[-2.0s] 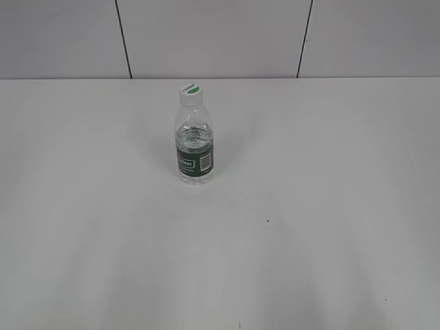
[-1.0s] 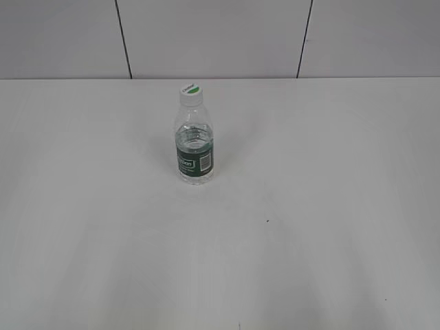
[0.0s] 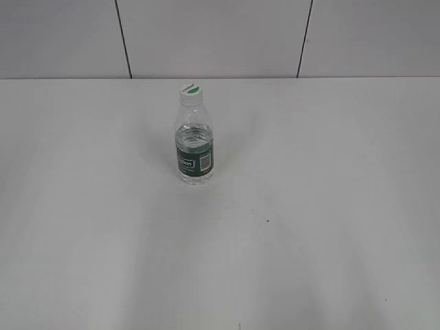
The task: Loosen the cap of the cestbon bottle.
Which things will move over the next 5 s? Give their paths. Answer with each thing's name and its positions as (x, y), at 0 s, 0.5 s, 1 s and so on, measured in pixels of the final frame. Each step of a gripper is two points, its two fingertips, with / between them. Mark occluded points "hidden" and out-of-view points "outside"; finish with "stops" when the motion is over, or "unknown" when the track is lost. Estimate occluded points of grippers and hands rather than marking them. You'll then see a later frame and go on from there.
clear water bottle with green label: (195, 140) (195, 140) (195, 140) (195, 140) (195, 140) (195, 140) (195, 140) (195, 140) (195, 141) (197, 142) (209, 138)
white and green bottle cap: (191, 94) (191, 94) (191, 94) (191, 94) (191, 94) (191, 94) (191, 94) (191, 94) (192, 94) (195, 93) (209, 89)
robot's left gripper: outside outside outside (59, 70)/(79, 74) (123, 125)/(134, 136) (122, 123)/(134, 134) (124, 124)/(143, 140) (171, 136)/(183, 154) (206, 144)/(216, 162) (216, 147)/(224, 160) (216, 146)/(224, 158)

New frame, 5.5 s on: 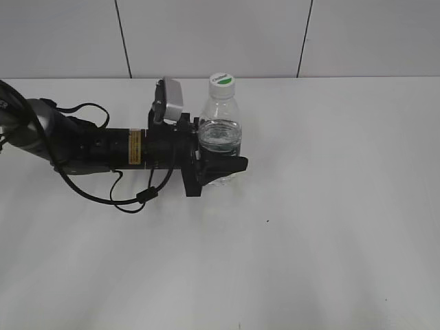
clear water bottle with green label: (221, 135) (244, 143) (243, 158) (242, 166) stops
white and green bottle cap: (222, 85) (248, 94) (247, 110) (245, 118) stops
robot's left gripper: (240, 143)/(245, 161) (265, 149)/(271, 169) (261, 167)/(267, 185) (261, 170)/(267, 188) stops
robot's right gripper: outside outside outside outside outside outside (313, 65)/(357, 85) (230, 87)/(270, 99) (227, 99)/(264, 109) (228, 106)/(262, 114) (229, 108)/(258, 114)

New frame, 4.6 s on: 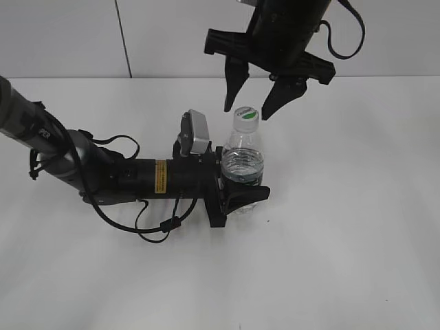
robot's right gripper: (229, 107)/(260, 114) (230, 108)/(259, 114) (226, 115)/(254, 121) (230, 117)/(253, 121) (230, 118)/(252, 119) (231, 119)/(249, 116) (230, 119)/(248, 114) (231, 117)/(251, 115) (226, 116)/(257, 115) (227, 115)/(257, 115) (232, 126)/(262, 125)

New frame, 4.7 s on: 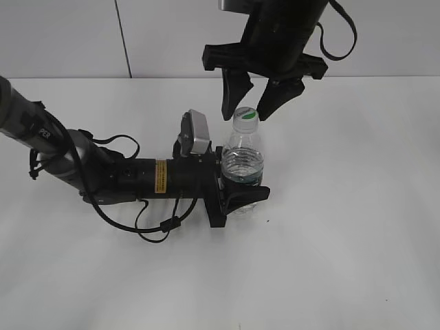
robot's right gripper: (227, 115)/(257, 115) (232, 123)/(262, 123) (232, 122)/(262, 122) (232, 122)/(262, 122) (230, 119)/(260, 119) (236, 120)/(257, 120) (237, 123)/(254, 118) (242, 126)/(250, 114) (247, 128)/(245, 112) (250, 127)/(238, 111) (250, 127)/(237, 111)

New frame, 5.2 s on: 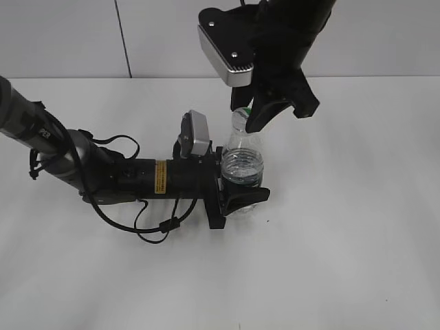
robot's right gripper: (250, 127)/(236, 110) (243, 133)/(225, 105) (238, 118)/(239, 91) (226, 110)/(255, 102) (227, 105)/(264, 107) (230, 112)/(267, 115) (231, 116)/(263, 119) (235, 117)/(257, 119) (236, 118)/(256, 117) (239, 123)/(250, 112) (243, 125)/(244, 110)

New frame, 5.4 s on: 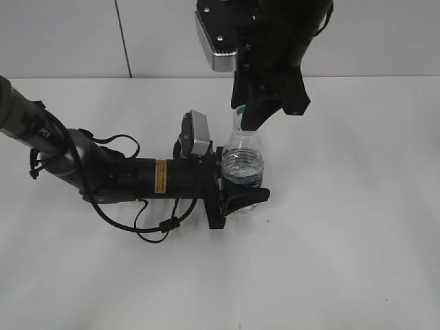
white and green bottle cap: (246, 118) (246, 118) (246, 111) (243, 84) (276, 56) (357, 70) (366, 149) (358, 166) (357, 169) (354, 168) (353, 167)
robot's right gripper: (248, 125)/(238, 109) (250, 125)/(237, 109) (250, 117)/(235, 101) (238, 88)/(226, 71) (265, 55)/(270, 42) (345, 79)/(360, 78) (355, 150)/(371, 149) (349, 165)/(364, 164) (348, 169)/(363, 168) (342, 168)/(367, 166) (342, 132)/(371, 131)

